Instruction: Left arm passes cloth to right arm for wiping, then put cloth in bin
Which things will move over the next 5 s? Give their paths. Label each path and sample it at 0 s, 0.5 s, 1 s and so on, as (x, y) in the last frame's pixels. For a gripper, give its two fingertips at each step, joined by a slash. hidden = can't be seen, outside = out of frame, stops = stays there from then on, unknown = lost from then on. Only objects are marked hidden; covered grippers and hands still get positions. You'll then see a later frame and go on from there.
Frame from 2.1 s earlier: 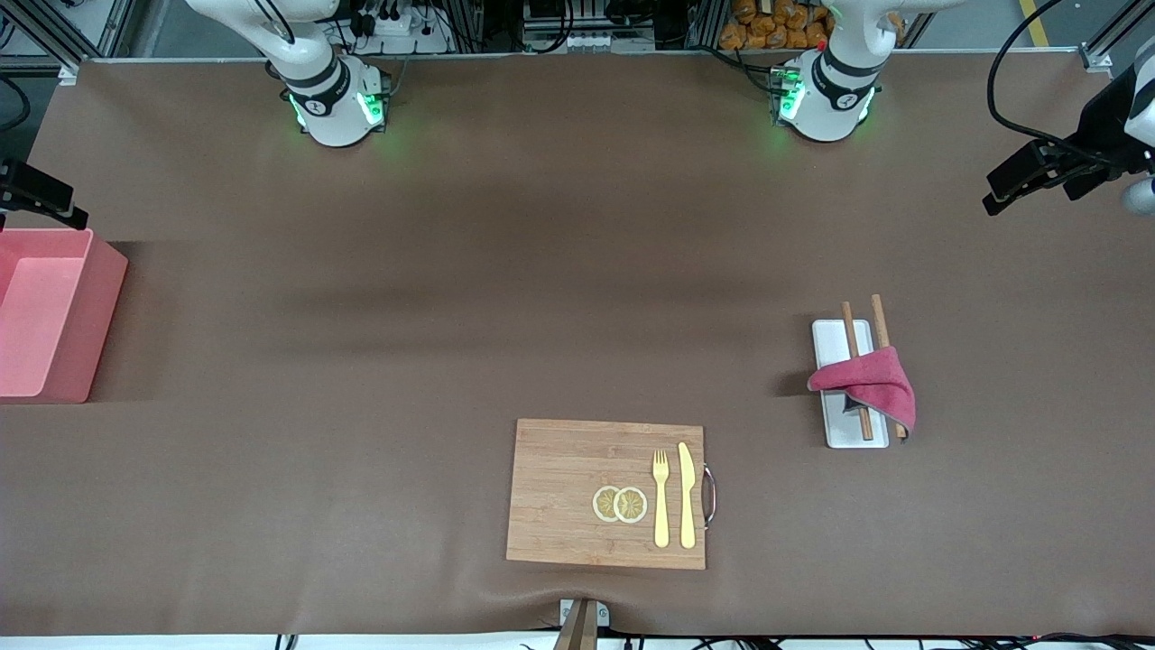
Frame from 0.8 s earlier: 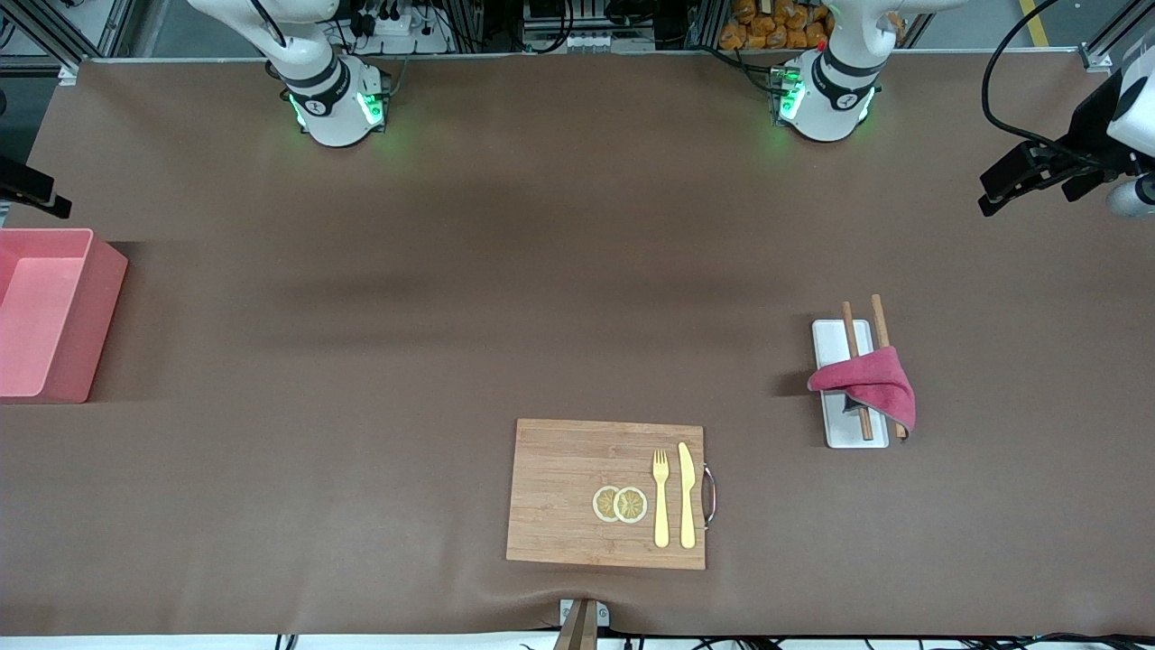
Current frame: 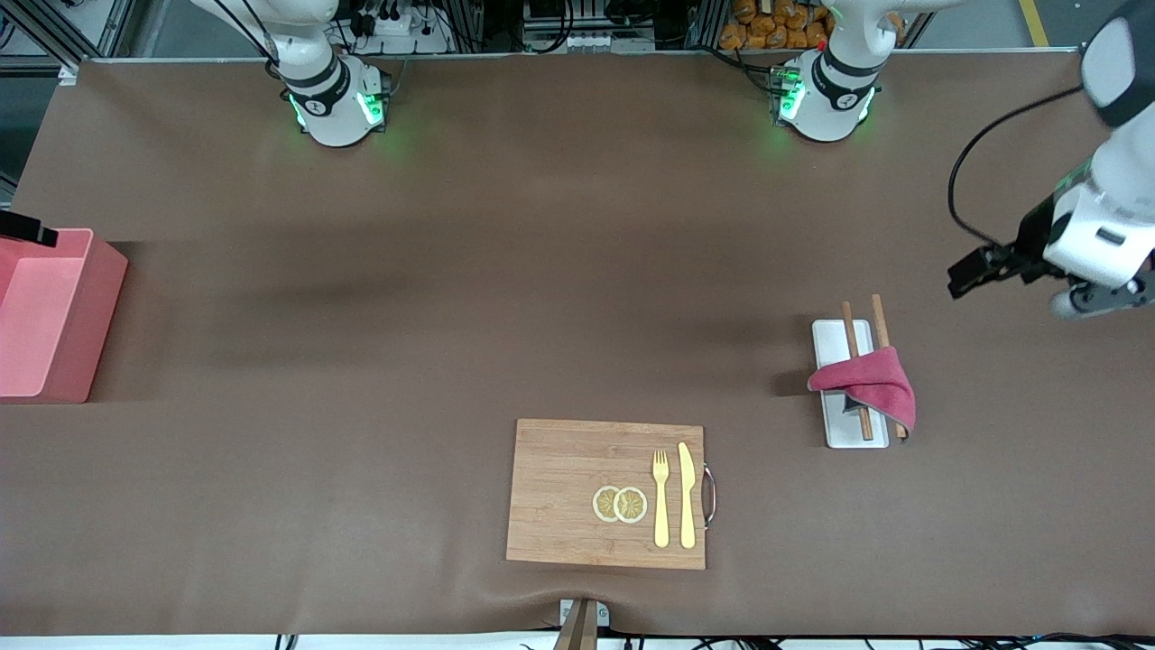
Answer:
pink cloth: (870, 383) (870, 383) (870, 383) (870, 383) (869, 386) (857, 392) (780, 392) (672, 382) (572, 358) (502, 337) (481, 330)
robot's left gripper: (955, 290)/(1021, 276) (912, 362)/(967, 349) (882, 380)/(929, 369) (882, 381)/(917, 373) (889, 380)/(891, 379) (882, 388)/(885, 387) (793, 380)/(796, 379) (689, 375)/(692, 374) (579, 345)/(581, 344) (500, 321)/(501, 319) (487, 314)/(488, 313)
robot's right gripper: outside/(53, 239) (2, 249)/(66, 259) outside/(11, 230) outside/(21, 246) outside/(15, 243) outside/(25, 248) (77, 282)/(132, 280) (235, 320)/(280, 321) (320, 334)/(363, 351) (403, 322)/(441, 360) (415, 324)/(446, 371)

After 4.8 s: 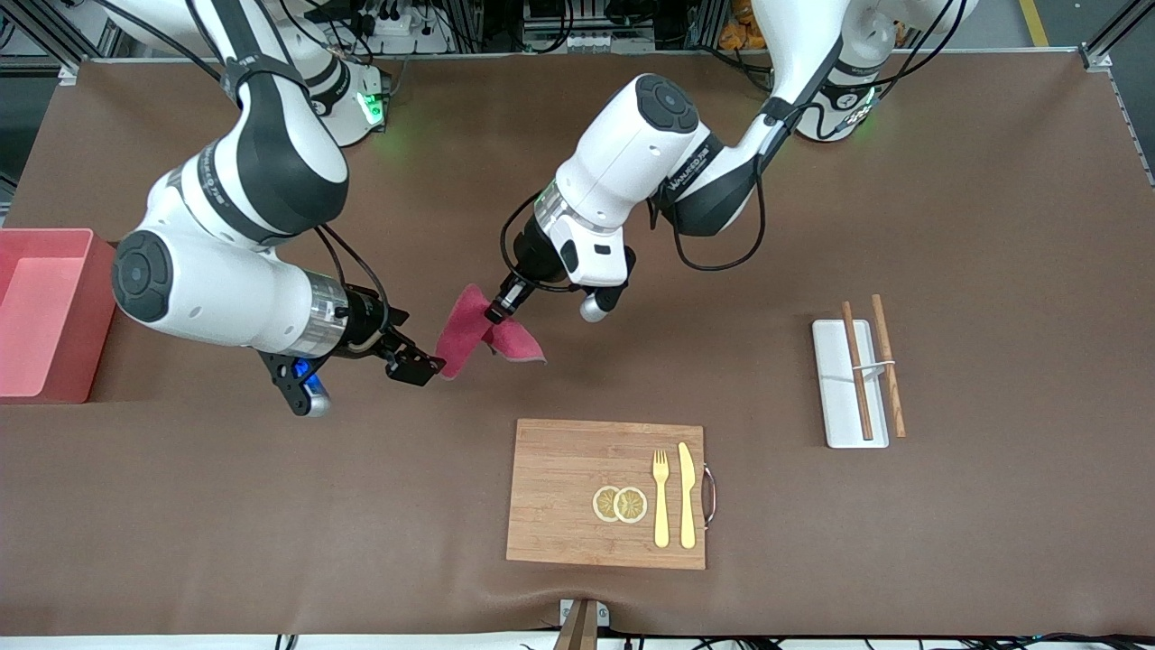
pink cloth: (484, 332) (479, 327) (478, 328) (441, 339) (395, 356) (309, 368) (197, 376) (85, 384) (50, 371) (119, 381) (274, 407)
robot's left gripper: (491, 318)/(492, 316) (484, 312)/(485, 310) (481, 310)/(482, 308) (478, 321)/(486, 308) (542, 336)/(574, 296) (723, 321)/(773, 284) (871, 283)/(931, 253) (956, 271)/(1025, 250) (981, 254)/(1055, 238) (986, 240)/(1062, 228) (992, 221)/(1069, 209)
robot's right gripper: (407, 321)/(442, 364) (446, 315)/(477, 362) (465, 327)/(477, 344) (433, 346)/(434, 347) (382, 353)/(384, 354) (289, 396)/(290, 397) (122, 409)/(124, 410) (28, 394)/(30, 394) (4, 373)/(6, 373) (98, 392)/(100, 392) (256, 428)/(257, 429)

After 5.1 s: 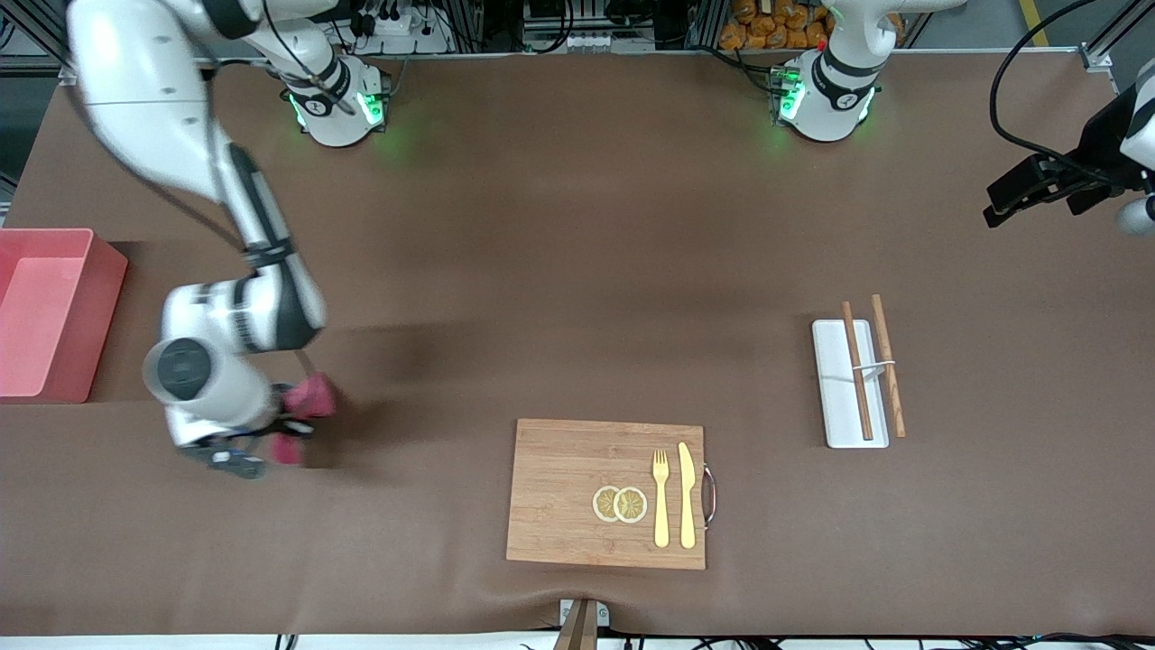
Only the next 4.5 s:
pink cloth: (300, 412) (318, 408) (105, 361) (8, 288) (18, 308) (28, 329) (36, 345) stops
robot's right gripper: (287, 429)/(288, 430) (306, 415)/(308, 416) (72, 366)/(74, 366) outside outside outside (29, 360)/(101, 360) (48, 304)/(123, 311) (40, 230)/(119, 235) (40, 215)/(115, 219)

